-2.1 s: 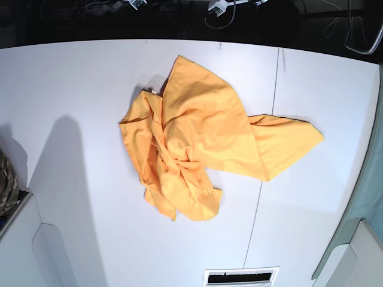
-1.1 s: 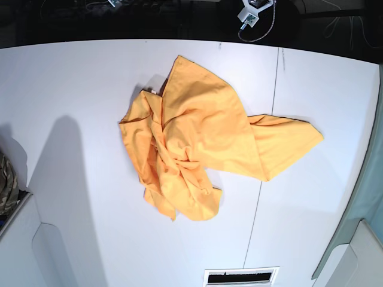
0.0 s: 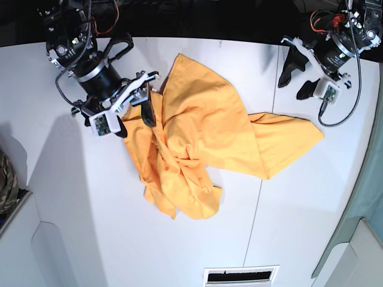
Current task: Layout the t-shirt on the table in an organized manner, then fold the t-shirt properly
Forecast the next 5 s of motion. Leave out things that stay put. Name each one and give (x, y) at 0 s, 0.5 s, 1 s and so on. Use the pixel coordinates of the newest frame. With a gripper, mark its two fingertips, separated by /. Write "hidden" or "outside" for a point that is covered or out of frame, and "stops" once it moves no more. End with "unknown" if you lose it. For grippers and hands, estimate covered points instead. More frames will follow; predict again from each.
orange t-shirt: (203, 141) (206, 144) (210, 150) (213, 157) (206, 169) (185, 148) (184, 133) (184, 134) (185, 141) (184, 154) (181, 159)
robot's left gripper: (293, 101)/(274, 89) (261, 139)/(243, 130) (254, 145)/(237, 139) (247, 148)/(246, 147) (275, 157)/(274, 156) (252, 118)/(249, 116) (250, 113)/(242, 106) (253, 115)/(248, 111) (274, 165)/(273, 163) (285, 174)/(284, 173) (282, 174)/(281, 173)
robot's right gripper: (157, 128)/(133, 137) (174, 145)/(153, 151) (175, 145)/(159, 150) (165, 159)/(164, 159) (104, 217)/(103, 217) (65, 147)/(47, 142) (99, 153)/(80, 149) (131, 171)/(125, 171) (97, 239)/(97, 239) (45, 237)/(45, 237) (29, 197)/(28, 196)

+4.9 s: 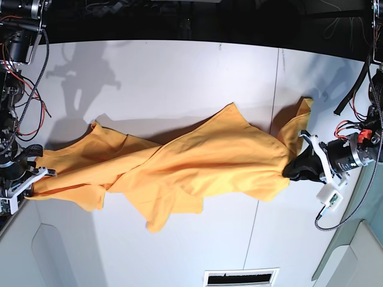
orange t-shirt: (183, 164) (173, 139) (178, 145) (186, 158) (193, 169) (193, 169) (190, 166) (181, 157) (171, 146) (173, 145) (171, 150)
robot's left gripper: (282, 175)/(281, 174) (258, 151)/(257, 148) (316, 203)/(315, 202) (306, 176)/(296, 176) (313, 156)/(302, 152) (344, 147)/(331, 146) (324, 137)/(315, 138) (326, 150)/(326, 150) (320, 137)/(320, 137) (323, 129)/(315, 127) (324, 121)/(312, 117)
robot's right gripper: (31, 198)/(31, 198) (6, 168)/(5, 167) (18, 241)/(17, 241) (90, 214)/(70, 211) (61, 150)/(44, 144) (106, 116)/(89, 111) (137, 117)/(137, 117) (68, 147)/(68, 147) (174, 148)/(157, 158) (122, 162)/(104, 166) (73, 142)/(58, 139)

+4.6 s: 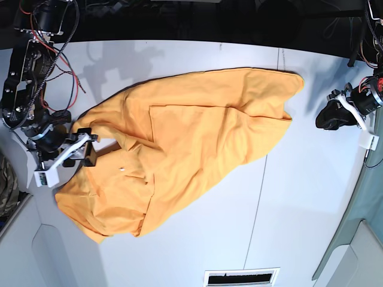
orange t-shirt: (174, 145) (171, 152) (168, 158) (165, 164) (152, 139) (142, 118) (142, 118) (142, 118) (142, 118) (143, 119) (166, 129)
robot's left gripper: (323, 129)/(315, 127) (323, 112)/(311, 108) (292, 90)/(279, 87) (314, 130)/(312, 129) (298, 88)/(285, 78) (260, 97)/(246, 81) (173, 88)/(163, 68) (158, 80)/(149, 60) (158, 93)/(148, 75) (151, 82)/(151, 81) (234, 175)/(233, 174)
robot's right gripper: (99, 165)/(81, 166) (76, 136)/(62, 133) (94, 135)/(88, 134) (40, 165)/(39, 165) (22, 103)/(8, 96) (51, 129)/(35, 122) (64, 129)/(45, 125) stops

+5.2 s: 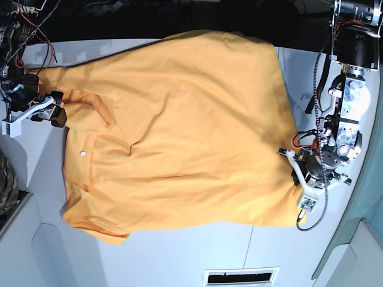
orange t-shirt: (181, 136) (181, 134) (181, 132) (180, 132) (175, 133) (170, 133) (167, 133) (164, 133) (172, 137) (178, 138) (180, 138)
robot's left gripper: (295, 189)/(287, 185) (284, 145)/(268, 136) (268, 121)/(252, 111) (267, 113)/(252, 105) (262, 107)/(261, 106) (263, 115)/(263, 115) (263, 115)/(263, 115) (264, 116)/(263, 116) (276, 128)/(275, 128) (290, 136)/(289, 136) (290, 137)/(289, 136)
robot's right gripper: (64, 127)/(45, 123) (59, 137)/(41, 132) (88, 186)/(67, 182) (94, 167)/(72, 169) (90, 167)/(67, 168) (67, 162)/(52, 163) (53, 171)/(52, 171) (26, 175)/(11, 170) (49, 171)/(35, 165) (82, 139)/(66, 138) (85, 125)/(83, 125)

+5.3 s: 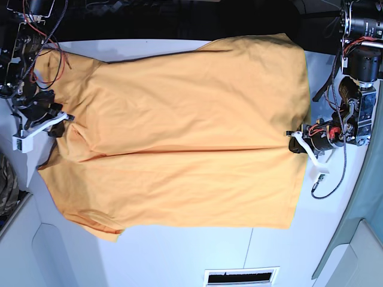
orange t-shirt: (180, 138) (179, 137) (178, 136) (178, 139) (181, 149) (186, 160) (186, 160) (186, 160) (186, 160) (185, 159) (183, 156)
robot's left gripper: (288, 134)/(288, 134) (286, 131)/(285, 131) (281, 131)/(279, 130) (268, 104)/(266, 103) (272, 147)/(270, 146) (280, 165)/(274, 163) (277, 111)/(272, 106) (308, 92)/(296, 87) (322, 82)/(309, 80) (311, 78)/(297, 75) (290, 75)/(289, 75)
robot's right gripper: (61, 138)/(61, 138) (36, 123)/(26, 116) (67, 137)/(67, 137) (103, 117)/(103, 117) (104, 146)/(104, 146) (90, 169)/(90, 169) (48, 102)/(40, 100) (61, 83)/(45, 81) (54, 82)/(37, 81) (76, 75)/(61, 75) (80, 73)/(79, 73)

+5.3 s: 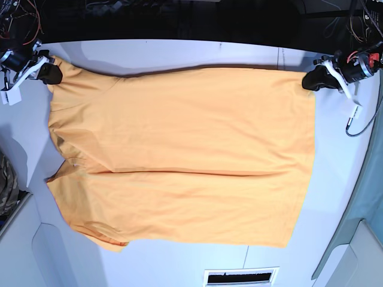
orange t-shirt: (182, 155) (178, 159) (175, 163) (173, 165) (173, 165) (172, 166) (172, 160) (171, 153) (169, 140) stops
robot's left gripper: (302, 85)/(301, 85) (315, 80)/(314, 79) (325, 109)/(323, 108) (306, 136)/(304, 136) (304, 129)/(293, 126) (313, 127)/(299, 125) (303, 125)/(288, 125) (299, 119)/(297, 119) (302, 94)/(301, 93) (306, 98)/(297, 95) (304, 111)/(294, 107)
robot's right gripper: (59, 83)/(58, 83) (40, 57)/(40, 57) (32, 95)/(32, 95) (56, 134)/(55, 134) (60, 132)/(44, 129) (32, 117)/(18, 109) (57, 116)/(44, 109) (51, 108)/(50, 107) (42, 83)/(42, 83) (43, 84)/(35, 80) (3, 104)/outside

